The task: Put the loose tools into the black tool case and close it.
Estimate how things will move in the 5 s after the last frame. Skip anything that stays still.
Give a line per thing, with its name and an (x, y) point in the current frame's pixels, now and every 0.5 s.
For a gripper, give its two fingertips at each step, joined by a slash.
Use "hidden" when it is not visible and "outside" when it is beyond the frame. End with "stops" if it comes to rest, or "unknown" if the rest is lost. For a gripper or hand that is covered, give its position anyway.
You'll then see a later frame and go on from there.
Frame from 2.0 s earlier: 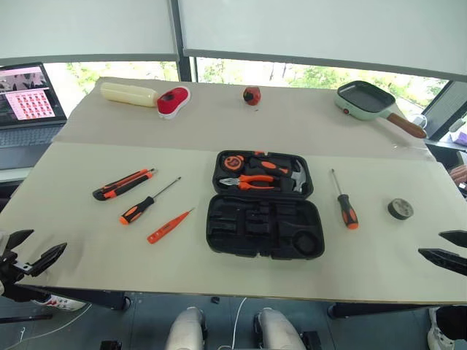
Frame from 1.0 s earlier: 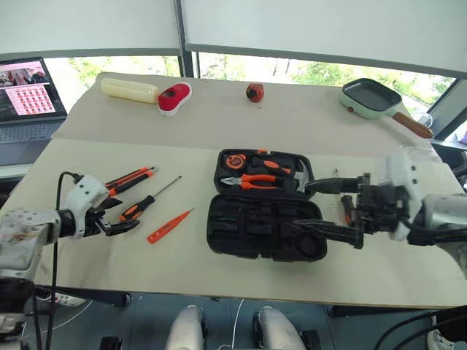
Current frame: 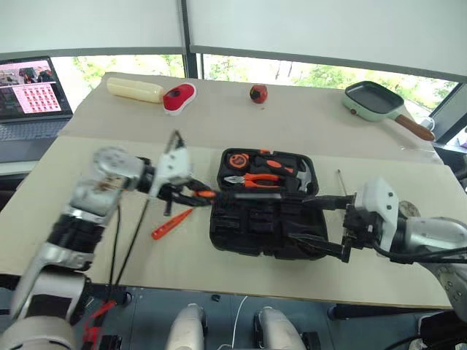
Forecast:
black and orange screwdriver: (228, 195) (252, 203) (255, 203) (256, 203) (257, 204) (253, 204) stops
black and orange screwdriver: (351, 206) (351, 206) (352, 206) (353, 206) (354, 207) (348, 204) (348, 203) (336, 204) (315, 207) (293, 210) (287, 212)
left gripper: (212, 190)/(212, 203) (235, 198)/(232, 208) (243, 197)/(240, 207) (253, 193)/(251, 197) (254, 200)/(252, 204) (246, 182)/(250, 203) (248, 191)/(247, 222) (240, 194)/(239, 227) (228, 194)/(227, 227) (215, 194)/(215, 227) (212, 192)/(213, 225)
right gripper: (301, 201)/(287, 235) (314, 205)/(297, 237) (317, 202)/(299, 234) (317, 205)/(299, 235) (320, 209)/(300, 238) (395, 227)/(363, 240) (383, 213)/(351, 216) (351, 208)/(329, 213) (327, 207)/(317, 216) (303, 207)/(304, 220) (292, 208)/(292, 219)

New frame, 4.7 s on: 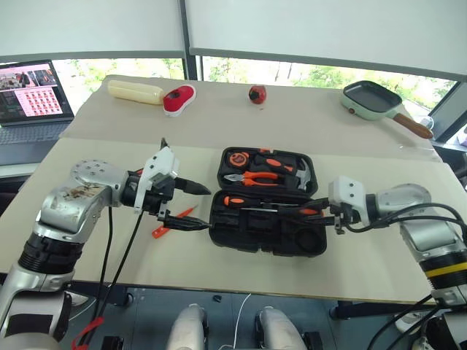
orange voltage tester pen: (173, 223) (172, 223) (172, 223) (171, 224) (169, 224) (171, 223) (171, 221) (201, 215) (240, 211) (246, 214) (246, 215)
left gripper: (212, 193)/(213, 226) (212, 191)/(214, 224) (212, 189)/(214, 221) (182, 195)/(189, 223) (126, 207)/(146, 228) (155, 205)/(173, 228) (172, 211)/(180, 224) (204, 208)/(204, 217) (240, 205)/(236, 214) (246, 208)/(242, 218) (245, 205)/(242, 214)
right gripper: (298, 207)/(298, 220) (288, 208)/(288, 217) (278, 210)/(278, 215) (275, 204)/(272, 215) (279, 192)/(271, 219) (278, 195)/(268, 231) (276, 198)/(264, 232) (288, 205)/(274, 237) (301, 212)/(284, 242) (304, 210)/(286, 238) (305, 210)/(286, 237)

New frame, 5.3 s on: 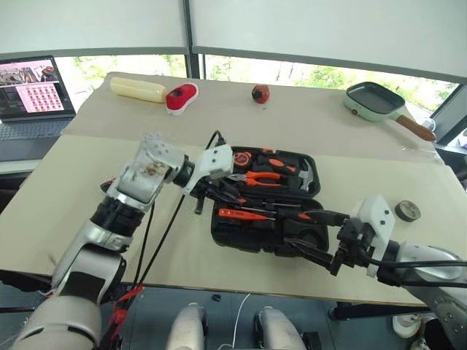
orange and black utility knife: (131, 178) (133, 177) hidden hidden (134, 177) (129, 179) (133, 177) (191, 170) (261, 225) (256, 235) (257, 235)
roll of black tape: (409, 211) (409, 211) (403, 208) (398, 205) hidden (405, 209) (408, 212) (409, 213) (403, 208) (403, 208) (406, 211)
left gripper: (242, 197)/(239, 203) (247, 211)/(245, 215) (225, 193)/(227, 204) (204, 174)/(208, 193) (109, 202)/(134, 220) (114, 160)/(130, 183) (128, 174)/(138, 187) (180, 167)/(185, 180) (244, 221)/(241, 231) (240, 231)/(236, 241) (241, 230)/(236, 241)
right gripper: (304, 213)/(284, 239) (304, 211)/(285, 238) (298, 201)/(280, 228) (293, 190)/(275, 217) (268, 187)/(258, 219) (268, 193)/(256, 225) (277, 196)/(263, 227) (290, 206)/(274, 237) (306, 229)/(291, 259) stops

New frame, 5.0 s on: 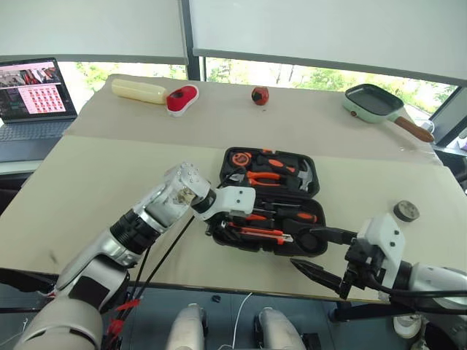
roll of black tape: (406, 211) (406, 211) (409, 212) (409, 212) (409, 213) (411, 214) (410, 212) (406, 209) (399, 212) (356, 220) (313, 228)
left gripper: (241, 230)/(236, 241) (262, 205)/(243, 233) (240, 230)/(237, 235) (248, 220)/(245, 224) (256, 225)/(252, 229) (259, 220)/(256, 227) (245, 189)/(243, 214) (237, 194)/(236, 231) (232, 195)/(232, 233) (230, 202)/(230, 239) (229, 208)/(227, 246)
right gripper: (309, 230)/(290, 260) (306, 230)/(286, 260) (304, 228)/(285, 257) (303, 228)/(284, 257) (303, 227)/(283, 257) (323, 232)/(302, 257) (415, 237)/(380, 247) (435, 211)/(401, 222) (404, 210)/(378, 220) (357, 220)/(341, 231) (310, 230)/(304, 241)

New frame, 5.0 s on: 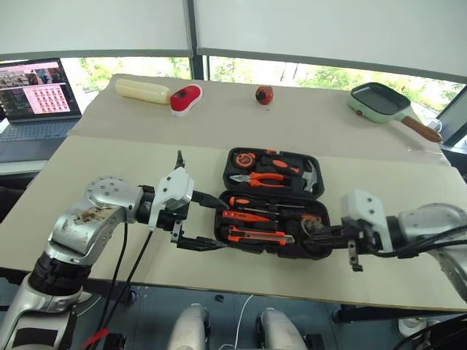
black and orange screwdriver: (259, 203) (259, 203) (259, 203) (259, 203) (259, 203) (259, 203) (259, 203) (257, 210) (254, 221) (252, 228) (252, 229)
black and orange screwdriver: (288, 215) (288, 215) (288, 215) (288, 215) (288, 215) (288, 215) (288, 215) (287, 222) (284, 234) (282, 241) (283, 242)
orange voltage tester pen: (247, 217) (247, 217) (247, 217) (247, 217) (247, 217) (247, 217) (247, 217) (245, 224) (242, 237) (239, 245) (239, 246)
orange and black utility knife: (260, 236) (260, 236) (260, 236) (260, 236) (260, 236) (260, 236) (260, 236) (258, 245) (255, 259) (252, 268) (253, 269)
roll of black tape: (313, 228) (315, 237) (316, 243) (316, 243) (316, 243) (314, 243) (314, 243) (314, 251) (313, 264) (312, 272) (314, 273)
black plastic tool case: (273, 205) (273, 205) (273, 205) (273, 205) (273, 205) (273, 205) (273, 205) (271, 212) (268, 223) (266, 229) (267, 230)
left gripper: (229, 208)/(227, 246) (229, 205)/(227, 243) (230, 203)/(228, 241) (231, 203)/(229, 241) (231, 202)/(229, 238) (228, 201)/(226, 234) (211, 205)/(210, 213) (208, 209)/(208, 214) (199, 216)/(202, 223) (196, 194)/(201, 202) (219, 185)/(219, 189)
right gripper: (310, 230)/(304, 241) (310, 235)/(304, 262) (309, 237)/(303, 275) (309, 233)/(305, 261) (305, 233)/(304, 237) (309, 224)/(309, 228) (329, 225)/(328, 228) (336, 225)/(334, 229) (348, 229)/(342, 235) (344, 208)/(336, 214) (317, 189)/(316, 192)

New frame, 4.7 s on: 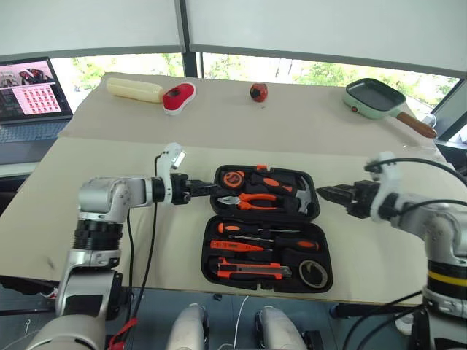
black and orange screwdriver: (252, 229) (252, 229) (253, 220) (255, 202) (249, 211) hidden hidden hidden hidden hidden hidden
black and orange screwdriver: (283, 242) (284, 241) (285, 232) (285, 213) (280, 223) hidden hidden hidden hidden hidden hidden
orange voltage tester pen: (239, 246) (239, 246) (242, 237) (244, 217) (237, 225) hidden hidden hidden hidden hidden hidden
orange and black utility knife: (252, 270) (253, 269) (256, 259) (258, 237) (250, 246) hidden hidden hidden hidden hidden hidden
roll of black tape: (313, 274) (314, 273) (315, 261) (313, 239) (306, 252) hidden hidden hidden hidden hidden hidden
black plastic tool case: (267, 230) (267, 229) (270, 217) (272, 192) (268, 216) (266, 235) (266, 234) (266, 227) (267, 220) (265, 216) (260, 214)
left gripper: (220, 186)/(220, 190) (218, 185)/(218, 189) (218, 176)/(218, 180) (217, 160)/(217, 165) (188, 176)/(196, 186) (184, 179)/(195, 192) (232, 192)/(232, 195) (243, 200)/(242, 203) (254, 208)/(253, 211) (259, 212)/(258, 215) (260, 212)/(258, 215)
right gripper: (318, 188)/(317, 191) (316, 190)/(315, 193) (317, 182)/(317, 186) (328, 169)/(327, 173) (339, 227)/(338, 238) (328, 285)/(328, 300) (287, 269)/(286, 273) (290, 257)/(289, 260) (293, 244)/(293, 247) (293, 234)/(292, 236) (297, 225)/(296, 228)

